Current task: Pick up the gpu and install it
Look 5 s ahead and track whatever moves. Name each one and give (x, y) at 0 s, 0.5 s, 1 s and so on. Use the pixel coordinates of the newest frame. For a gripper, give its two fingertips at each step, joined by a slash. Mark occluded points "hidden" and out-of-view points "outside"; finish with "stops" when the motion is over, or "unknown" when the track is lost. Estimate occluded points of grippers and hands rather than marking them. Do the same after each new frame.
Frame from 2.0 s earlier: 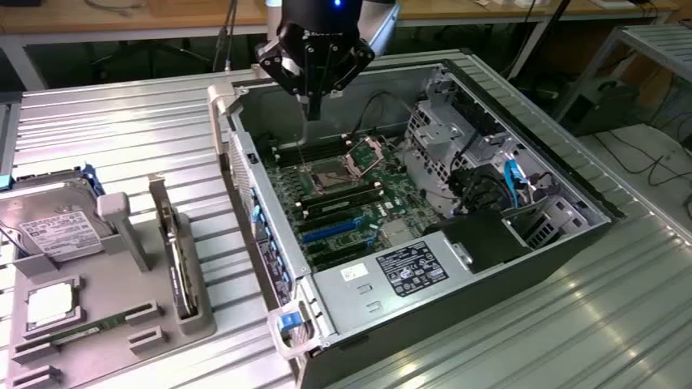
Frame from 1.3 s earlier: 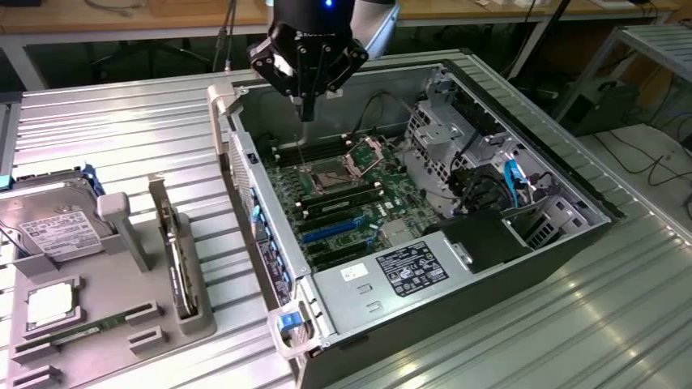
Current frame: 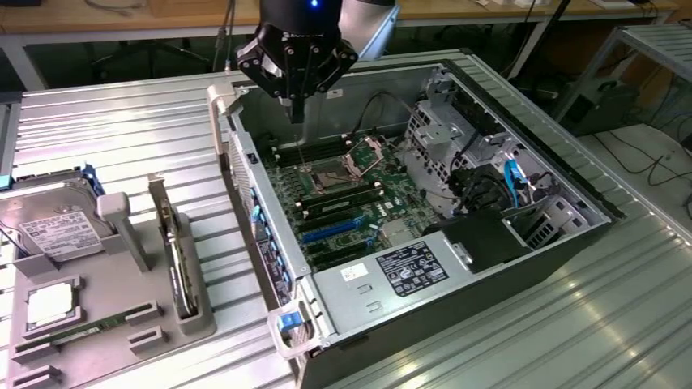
gripper: (296, 118)/(296, 118) (290, 119)/(289, 119) (285, 120)/(284, 120) (280, 121)/(280, 121) (274, 122)/(273, 122) (268, 123)/(267, 123) (261, 124)/(261, 125) (254, 126)/(253, 126) (246, 127)/(246, 127) (240, 129)/(239, 129) (200, 138)/(200, 138)

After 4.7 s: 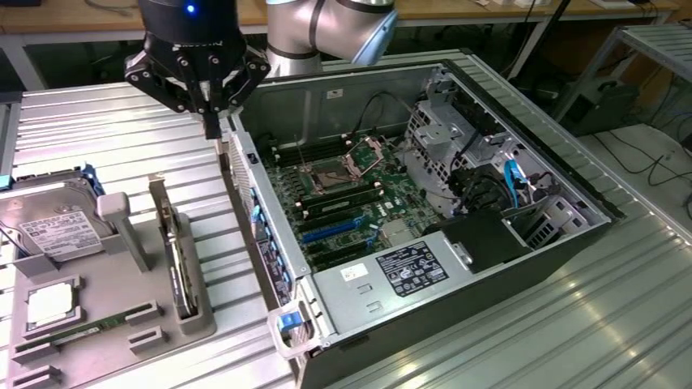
gripper: (225, 132)/(224, 132) (198, 139)/(197, 139) (193, 141)/(193, 141) (188, 143)/(188, 143) (184, 145)/(183, 145) (175, 148)/(174, 148) (169, 151)/(168, 151) (162, 157)/(161, 157) (157, 161)/(156, 162) (150, 167)/(149, 168) (145, 171)/(144, 171)

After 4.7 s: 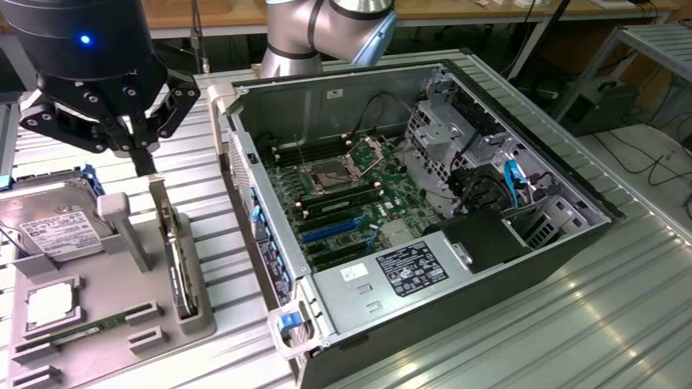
gripper: (147, 169)/(147, 169) (143, 175)/(143, 175) (137, 182)/(136, 182) (134, 184)/(133, 184) (134, 184)/(133, 184) (133, 184)/(133, 184) (137, 183)/(129, 185) (151, 178)/(114, 188) (155, 179)/(110, 191) stops

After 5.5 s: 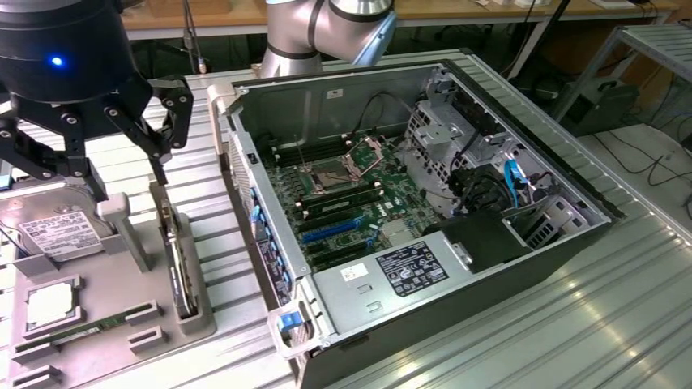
gripper: (159, 180)/(106, 194) (160, 181)/(107, 196) (161, 184)/(108, 199) (162, 188)/(110, 202) (164, 193)/(113, 208) (165, 196)/(115, 211) (167, 201)/(117, 215) (168, 204)/(119, 219) (169, 207)/(120, 221) (169, 209)/(121, 223) (171, 212)/(123, 226)

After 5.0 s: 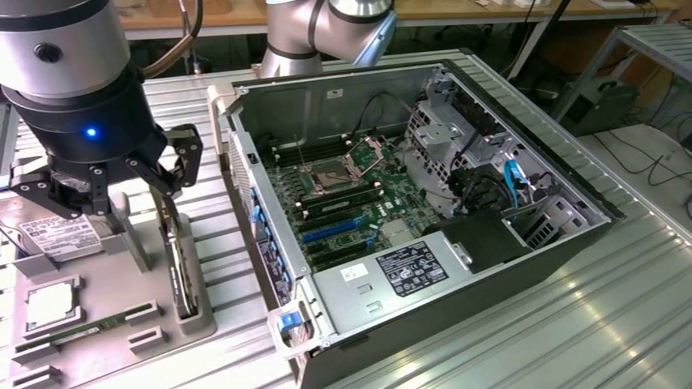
gripper: (171, 212)/(123, 226) (171, 214)/(124, 228) (172, 215)/(125, 230) (173, 217)/(126, 232) (174, 219)/(127, 233) (175, 222)/(129, 236) (176, 224)/(130, 238) (177, 226)/(131, 240) (178, 229)/(133, 243) stops

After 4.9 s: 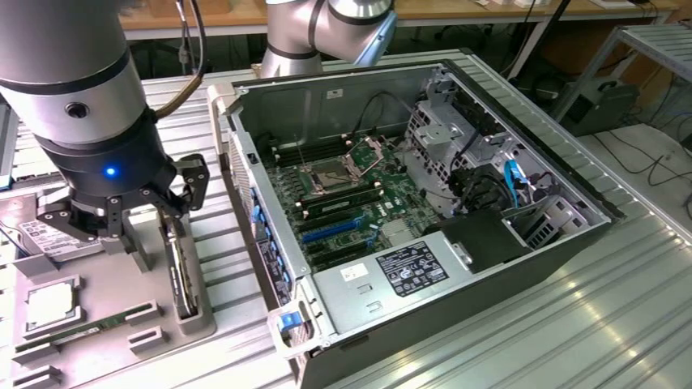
gripper: (179, 232)/(134, 246) (179, 234)/(136, 248) (181, 238)/(138, 252) (182, 241)/(139, 255) (183, 243)/(141, 256) (184, 245)/(142, 259) (185, 248)/(143, 261) (186, 251)/(145, 264) (188, 253)/(147, 265) stops

